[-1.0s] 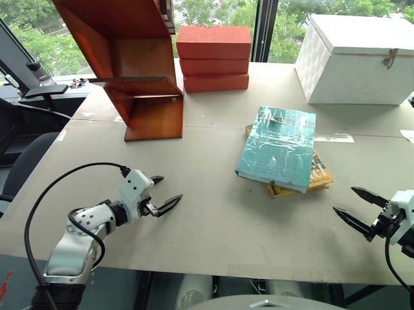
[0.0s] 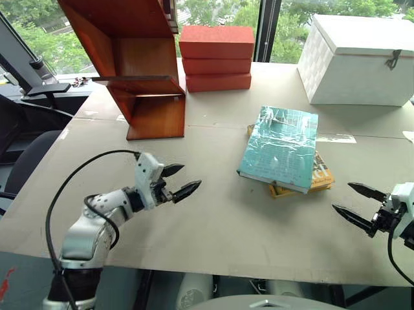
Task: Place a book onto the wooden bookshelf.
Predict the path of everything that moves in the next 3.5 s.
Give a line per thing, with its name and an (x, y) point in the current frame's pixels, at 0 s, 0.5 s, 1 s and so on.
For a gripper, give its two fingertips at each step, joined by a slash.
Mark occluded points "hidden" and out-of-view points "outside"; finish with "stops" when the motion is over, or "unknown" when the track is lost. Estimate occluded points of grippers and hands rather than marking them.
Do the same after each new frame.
teal book: (280, 148) (280, 148) (287, 150) (286, 85) (231, 26) (169, 42) (154, 63) (156, 67)
left gripper: (185, 165)/(202, 181) (257, 144)/(250, 147) (259, 156)/(254, 159) (249, 110)/(245, 113) (192, 32)/(192, 42) (133, 43)/(134, 53) (117, 59)/(119, 69) (114, 49)/(138, 87)
right gripper: (332, 205)/(347, 183) (327, 188)/(343, 160) (338, 192)/(358, 165) (341, 176)/(362, 151) (320, 125)/(335, 103) (309, 105)/(321, 85) (307, 102)/(319, 83) (320, 127)/(334, 111)

